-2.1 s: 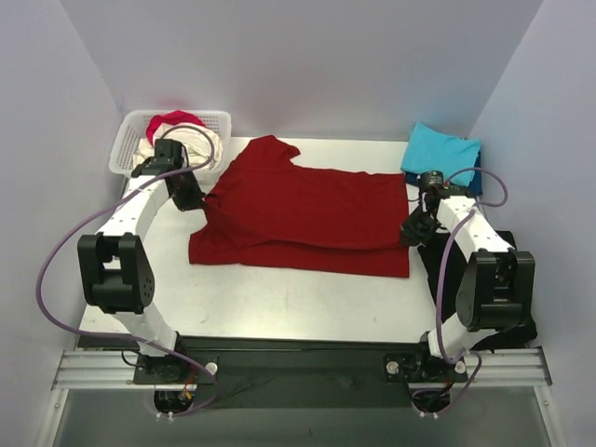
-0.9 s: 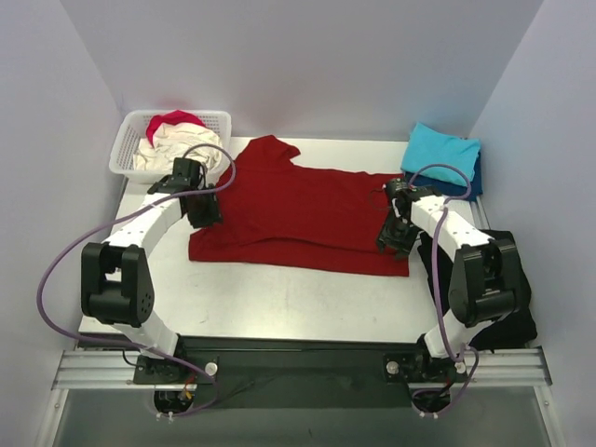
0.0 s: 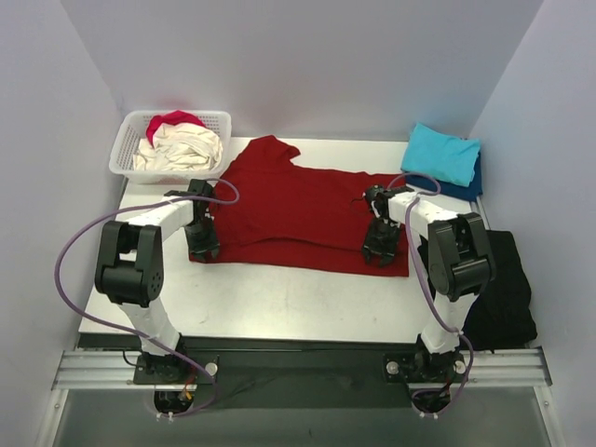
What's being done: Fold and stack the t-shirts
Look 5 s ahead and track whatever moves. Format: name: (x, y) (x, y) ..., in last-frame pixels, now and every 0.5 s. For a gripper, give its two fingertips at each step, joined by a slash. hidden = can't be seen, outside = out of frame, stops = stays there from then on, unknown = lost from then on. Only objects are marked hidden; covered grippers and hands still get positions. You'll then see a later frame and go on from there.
dark red t-shirt: (296, 215) (296, 222) (296, 238) (298, 247) stops
robot's left gripper: (204, 261)/(214, 259) (203, 271)/(212, 268) (203, 300)/(211, 297) (192, 286)/(200, 283) (225, 272)/(233, 269) (236, 276)/(245, 273) (242, 264)/(242, 264) (259, 235)/(259, 235) (265, 232)/(270, 233) (230, 241)/(242, 241) (204, 285)/(215, 283)
robot's right gripper: (370, 263)/(378, 266) (371, 271)/(378, 274) (370, 290)/(377, 292) (380, 303)/(388, 305) (372, 270)/(381, 273) (371, 271)/(380, 273) (372, 271)/(380, 274) (372, 273)/(380, 275) (372, 272)/(380, 275) (374, 288)/(385, 291) (363, 293)/(374, 295)

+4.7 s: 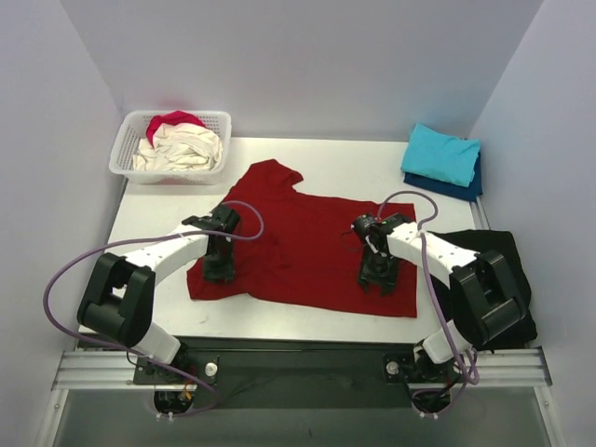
dark red t-shirt: (299, 248) (296, 249) (295, 260) (296, 266) (297, 267) (297, 267) (297, 267) (297, 267) (297, 267) (294, 265) (293, 262)
robot's left gripper: (215, 282)/(227, 281) (202, 286)/(211, 284) (196, 304)/(201, 301) (194, 294)/(197, 291) (214, 211)/(224, 206) (251, 190)/(260, 188) (250, 167)/(263, 165) (247, 181)/(259, 180) (250, 181)/(250, 181) (235, 176)/(235, 176) (231, 168)/(231, 168)
robot's right gripper: (369, 291)/(381, 294) (360, 295)/(370, 297) (360, 307)/(370, 309) (364, 318)/(374, 320) (356, 263)/(367, 264) (360, 265)/(371, 266) (359, 265)/(370, 267) (356, 261)/(366, 263) (359, 260)/(369, 262) (383, 238)/(393, 241) (392, 213)/(402, 217)

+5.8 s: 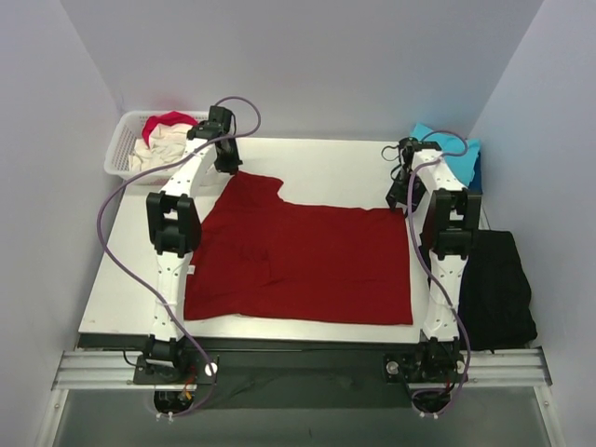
dark red t-shirt: (292, 257) (292, 256) (292, 254) (298, 245) (299, 249) (300, 253) (300, 263) (300, 269) stops
robot's left gripper: (235, 171)/(235, 171) (236, 171)/(236, 171) (236, 166)/(236, 166) (231, 153)/(231, 153) (225, 169)/(225, 169) (217, 179)/(217, 179) (210, 208)/(210, 208) (207, 238)/(207, 238) (193, 262)/(208, 258) (213, 241)/(228, 237) (224, 228)/(238, 225)
robot's right gripper: (395, 211)/(404, 215) (398, 211)/(398, 211) (405, 207)/(405, 207) (413, 200)/(413, 200) (414, 210)/(414, 210) (417, 219)/(417, 219) (416, 240)/(416, 240) (411, 265)/(411, 265) (402, 272)/(412, 277) (389, 251)/(399, 254) (384, 251)/(393, 253)

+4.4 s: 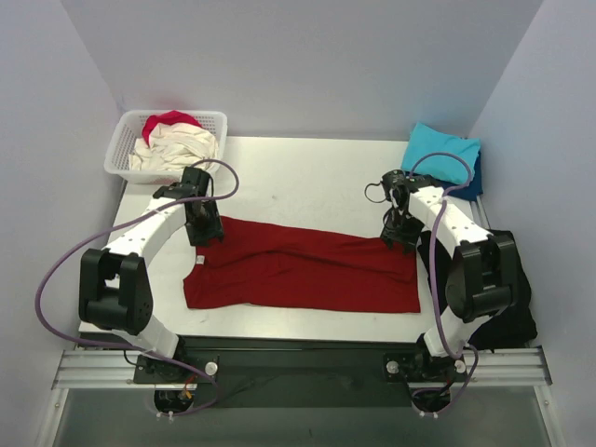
robot's left gripper: (207, 246)/(221, 242) (223, 230)/(236, 226) (235, 226)/(248, 223) (241, 226)/(253, 224) (250, 229)/(261, 227) (257, 232)/(257, 232) (257, 246)/(257, 246) (247, 288)/(254, 289) (230, 281)/(248, 280) (233, 248)/(248, 244) (227, 243)/(238, 238)
robot's right gripper: (393, 250)/(403, 253) (384, 251)/(393, 254) (384, 251)/(392, 253) (384, 251)/(392, 253) (384, 251)/(392, 254) (384, 252)/(392, 255) (382, 256)/(390, 258) (380, 261)/(388, 263) (375, 262)/(383, 264) (369, 258)/(377, 259) (375, 248)/(382, 250)

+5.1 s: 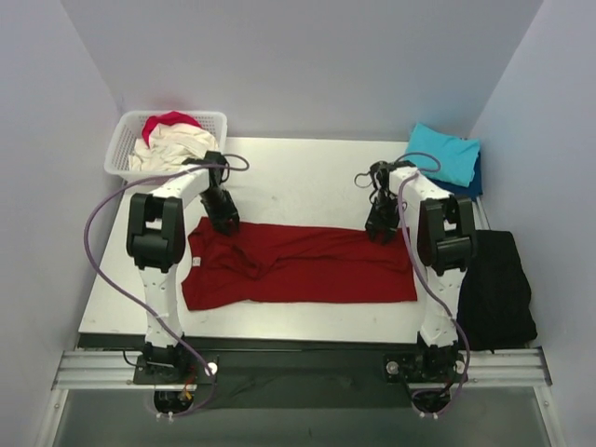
dark red t-shirt: (296, 264) (298, 250) stops
robot's left gripper: (228, 235)/(238, 231) (231, 226)/(241, 221) (226, 214)/(237, 209) (219, 229)/(231, 226) (219, 241)/(227, 239) (218, 238)/(218, 238) (218, 261)/(218, 261) (210, 286)/(210, 286) (211, 277)/(217, 273) (212, 265)/(220, 261) (215, 261)/(218, 260)
robot's right gripper: (376, 241)/(383, 243) (378, 214)/(385, 216) (370, 204)/(379, 206) (368, 216)/(377, 218) (369, 222)/(377, 223) (370, 227)/(378, 228) (354, 233)/(361, 233) (300, 248)/(308, 246) (267, 251)/(277, 247) (254, 253)/(263, 248) (253, 253)/(262, 248)

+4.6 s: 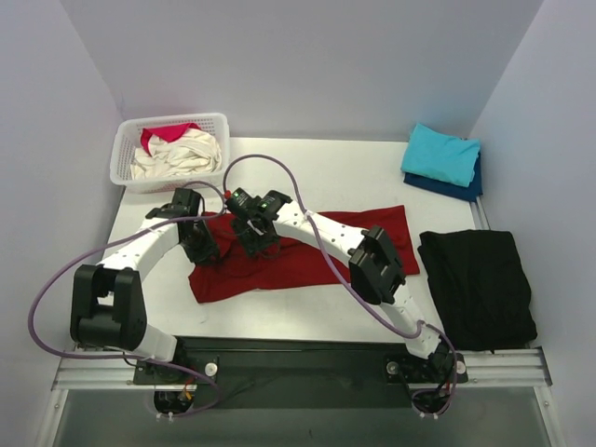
robot's left gripper: (213, 264)/(220, 260) (215, 260)/(215, 260) (212, 260)/(212, 260) (212, 261)/(212, 261) (211, 262)/(211, 262) (209, 264)/(209, 264) (211, 279)/(211, 279) (212, 289)/(212, 289) (212, 290)/(212, 290) (212, 290)/(212, 290) (206, 297)/(217, 292)
robot's right gripper: (253, 253)/(262, 248) (253, 254)/(262, 249) (249, 252)/(258, 247) (260, 263)/(265, 260) (268, 262)/(268, 262) (267, 264)/(272, 261) (270, 270)/(274, 268) (270, 274)/(273, 271) (272, 275)/(272, 275) (279, 270)/(279, 270) (287, 279)/(289, 278)

